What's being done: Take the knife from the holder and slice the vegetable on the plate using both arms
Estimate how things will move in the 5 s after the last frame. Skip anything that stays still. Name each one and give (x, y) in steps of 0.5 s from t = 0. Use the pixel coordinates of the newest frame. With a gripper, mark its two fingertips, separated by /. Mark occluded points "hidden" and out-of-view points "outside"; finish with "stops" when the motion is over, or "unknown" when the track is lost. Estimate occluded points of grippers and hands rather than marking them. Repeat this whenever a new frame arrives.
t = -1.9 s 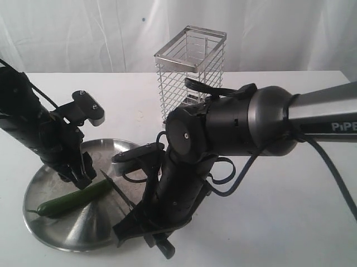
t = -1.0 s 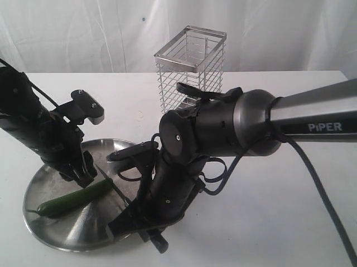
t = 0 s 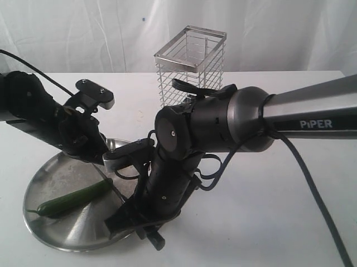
black knife: (129, 207) (128, 206) (127, 206) (129, 209) (133, 214) (138, 220) (145, 228) (122, 225) (121, 217) (128, 208) hidden
green cucumber: (74, 200) (74, 200) (74, 200) (75, 200) (76, 201) (78, 201) (81, 200) (77, 209) (76, 210) stops
robot's left gripper: (110, 153)/(112, 154) (112, 164)/(113, 165) (102, 157)/(103, 158) (104, 168)/(105, 169) (104, 171)/(106, 172) (101, 156)/(103, 157) (99, 163)/(101, 164) (100, 163)/(111, 167) (99, 159)/(109, 164) (97, 156)/(108, 160) (96, 160)/(107, 164)
robot's right gripper: (139, 235)/(149, 229) (138, 235)/(148, 229) (138, 234)/(148, 228) (139, 235)/(148, 229) (139, 235)/(149, 229) (146, 246)/(156, 240) (165, 260)/(175, 253) (122, 253)/(133, 248) (123, 258)/(134, 254) (139, 236)/(149, 231) (140, 229)/(151, 224)

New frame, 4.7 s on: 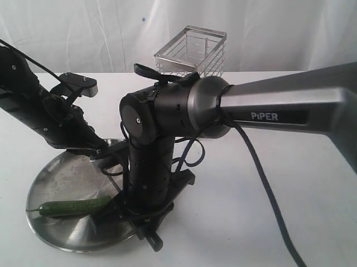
black knife: (130, 207) hidden hidden hidden hidden hidden (153, 235) (155, 234) (162, 233) (168, 236) (169, 237)
green cucumber: (75, 207) (75, 207) (75, 207) (75, 207) (75, 207) (75, 207) (75, 208) (74, 211) (74, 208) (74, 204) (74, 194)
robot's left gripper: (96, 153)/(108, 156) (97, 170)/(108, 174) (97, 154)/(108, 158) (97, 153)/(108, 157) (97, 153)/(108, 157) (96, 154)/(107, 158) (68, 169)/(82, 194) (75, 178)/(80, 209) (81, 193)/(87, 222) (82, 192)/(90, 218) (82, 180)/(92, 193)
robot's right gripper: (139, 234)/(149, 228) (139, 234)/(151, 228) outside outside outside/(181, 264) outside/(161, 262) (176, 266)/(185, 255) (177, 265)/(185, 253) (180, 260)/(188, 248) outside/(205, 255) outside/(207, 256)

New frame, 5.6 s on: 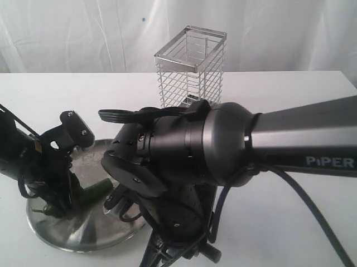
black knife: (167, 228) (160, 225) (152, 222) (145, 220) (117, 210) (120, 199) (124, 208) (119, 207) (116, 206) (119, 209) (119, 209)
robot's left gripper: (72, 179)/(87, 196) (59, 174)/(77, 187) (59, 175)/(78, 187) (53, 198)/(72, 210) (57, 194)/(76, 204) (58, 186)/(78, 196) (61, 173)/(82, 182) (61, 173)/(82, 181) (61, 175)/(82, 183) (67, 171)/(87, 179) (80, 165)/(82, 166)
robot's right gripper: (196, 253)/(203, 241) outside/(193, 260) (195, 236)/(199, 223) (170, 248)/(179, 238) (122, 243)/(134, 237) (124, 229)/(135, 225) (130, 239)/(141, 234) (122, 239)/(134, 234) (120, 239)/(132, 234) (121, 241)/(133, 236) (121, 238)/(132, 233)

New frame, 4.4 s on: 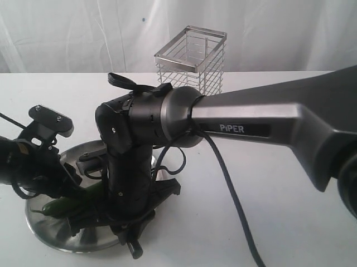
robot's left gripper: (66, 174)/(87, 182) (81, 164)/(83, 165) (66, 147)/(68, 147) (93, 148)/(94, 148) (101, 154)/(102, 154) (105, 154)/(106, 153) (105, 154)/(106, 154) (106, 154)/(107, 154) (105, 162)/(106, 162) (104, 162)/(106, 162) (111, 166)/(112, 166)
robot's right gripper: (121, 241)/(133, 236) (121, 239)/(132, 234) (123, 243)/(134, 238) (122, 242)/(133, 236) (131, 240)/(141, 234) (130, 241)/(141, 236) (128, 241)/(139, 235) (114, 240)/(126, 236) (119, 240)/(131, 235) stops

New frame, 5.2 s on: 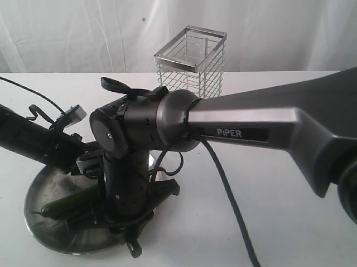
black knife: (118, 209) (124, 215) (127, 221) (122, 219) (117, 217) (117, 217) (117, 217) (117, 218) (118, 220) (123, 218) (131, 212)
green cucumber: (76, 201) (80, 207) (82, 211) (78, 209) (73, 207) (73, 206) (73, 206) (72, 208) (69, 211) stops
round steel plate: (93, 197) (96, 201) (98, 203) (95, 201) (91, 200) (91, 200) (91, 200) (91, 200) (87, 202) stops
robot's left gripper: (114, 178)/(115, 177) (112, 154)/(113, 154) (106, 167)/(107, 166) (108, 178)/(110, 178) (112, 173)/(113, 173) (112, 172)/(114, 172) (112, 172)/(113, 172) (111, 177)/(112, 177) (111, 190)/(113, 189) stops
robot's right gripper: (120, 240)/(132, 235) (126, 246)/(137, 241) (135, 256)/(146, 250) (131, 259)/(143, 253) (120, 253)/(131, 248) (119, 252)/(130, 247) (119, 253)/(131, 248) (120, 253)/(131, 248) (120, 259)/(132, 254) (131, 256)/(142, 250) (147, 243)/(159, 236)

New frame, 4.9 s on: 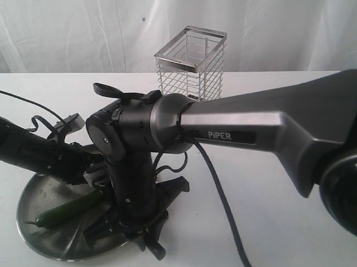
black knife: (129, 214) (136, 203) (143, 192) (121, 193) (109, 192) stops
cucumber end piece: hidden hidden (254, 194) (264, 241) (248, 218) stops
robot's left gripper: (113, 188)/(114, 188) (114, 183)/(118, 182) (104, 150)/(118, 147) (105, 145)/(118, 143) (100, 136)/(114, 133) (78, 100)/(93, 97) (13, 43)/(15, 42) outside outside stops
robot's right gripper: (144, 246)/(156, 239) (156, 233)/(170, 225) (161, 222)/(171, 216) (119, 225)/(131, 220) (110, 217)/(120, 213) (95, 193)/(119, 185) (110, 187)/(129, 179) (131, 93)/(131, 93) (168, 133)/(168, 132) (267, 133)/(267, 133) (336, 198)/(336, 198)

